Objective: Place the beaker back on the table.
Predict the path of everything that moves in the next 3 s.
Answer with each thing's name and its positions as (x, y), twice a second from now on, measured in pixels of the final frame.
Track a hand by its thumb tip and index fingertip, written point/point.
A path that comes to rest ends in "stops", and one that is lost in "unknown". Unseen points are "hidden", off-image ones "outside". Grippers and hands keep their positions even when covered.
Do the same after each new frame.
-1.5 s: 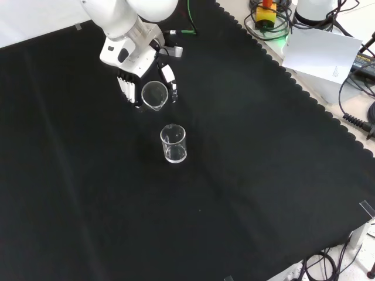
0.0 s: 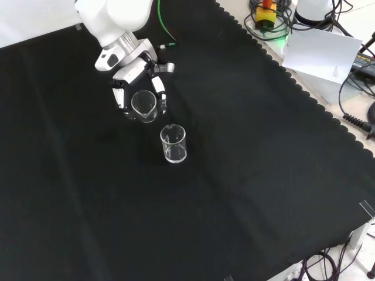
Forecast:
clear glass beaker: (145, 107) (144, 110) (144, 114) (143, 117) (145, 119) (144, 119) (141, 121)
white five-fingered robot hand: (163, 112)/(131, 118) (162, 115)/(131, 120) (161, 118)/(130, 123) (160, 121)/(129, 126) (162, 124)/(131, 128) (161, 123)/(131, 127) (157, 124)/(127, 128)

